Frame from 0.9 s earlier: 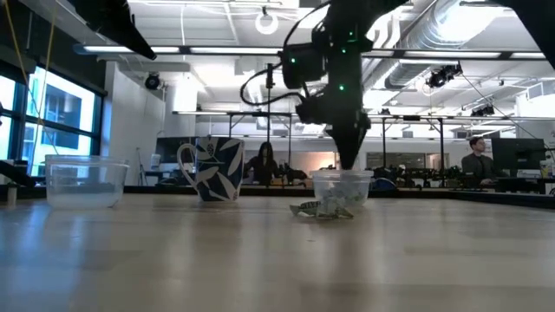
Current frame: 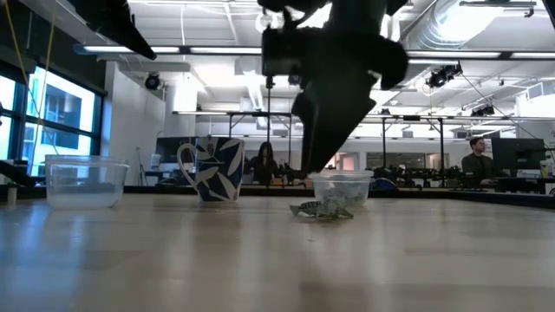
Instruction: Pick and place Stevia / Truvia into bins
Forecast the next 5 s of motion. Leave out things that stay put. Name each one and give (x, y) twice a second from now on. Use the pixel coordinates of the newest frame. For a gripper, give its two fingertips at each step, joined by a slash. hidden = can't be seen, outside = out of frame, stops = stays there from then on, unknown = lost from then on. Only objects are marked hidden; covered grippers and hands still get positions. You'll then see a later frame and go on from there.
green sweetener packet: (310, 209) (310, 209) (311, 209) (320, 193) (329, 177) (333, 173) (334, 176) (334, 179) stops
green sweetener packet: (330, 209) (330, 209) (330, 209) (330, 209) (329, 208) (332, 207) (337, 205) (341, 203) (337, 153) (336, 163) (336, 169)
right gripper: (311, 175)/(304, 172) (304, 209)/(299, 205) (310, 218)/(309, 215) (321, 197)/(319, 194) (331, 175)/(330, 173) (338, 175)/(336, 173) (342, 190)/(339, 187) (345, 205)/(343, 201) (338, 159)/(335, 156) (340, 155)/(336, 153) (374, 132)/(372, 126)

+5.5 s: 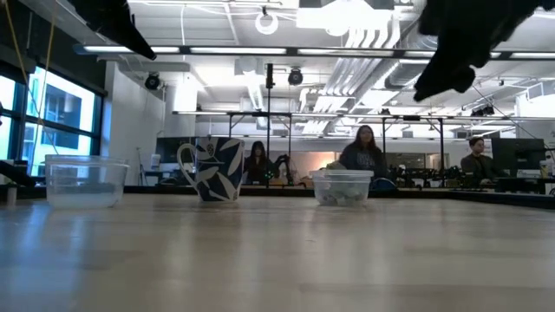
right gripper: (416, 101)/(415, 88) (420, 79)/(422, 67) (420, 97)/(424, 88) (424, 120)/(427, 114) (431, 130)/(433, 123) (436, 131)/(438, 123) stops

